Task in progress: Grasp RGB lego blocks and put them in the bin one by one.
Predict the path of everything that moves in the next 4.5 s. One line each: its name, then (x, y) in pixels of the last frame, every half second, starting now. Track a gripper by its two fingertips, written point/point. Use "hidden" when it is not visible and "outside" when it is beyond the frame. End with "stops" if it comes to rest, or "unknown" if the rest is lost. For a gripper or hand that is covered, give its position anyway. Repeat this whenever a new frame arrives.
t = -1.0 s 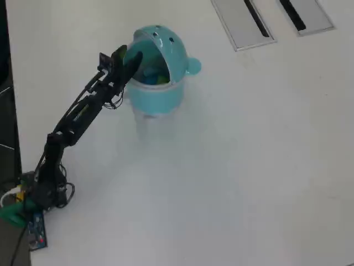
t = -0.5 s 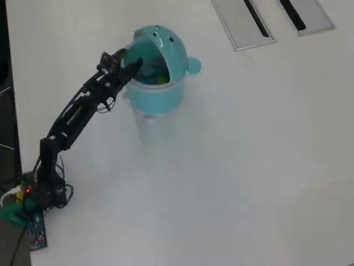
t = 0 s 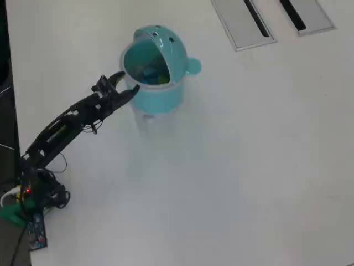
gripper: (128, 72)/(137, 81) (126, 93)/(135, 106) (124, 119)/(129, 134) (123, 130)/(125, 145) (127, 153)/(125, 167) (125, 165)/(120, 176) (119, 177)/(112, 185) stops

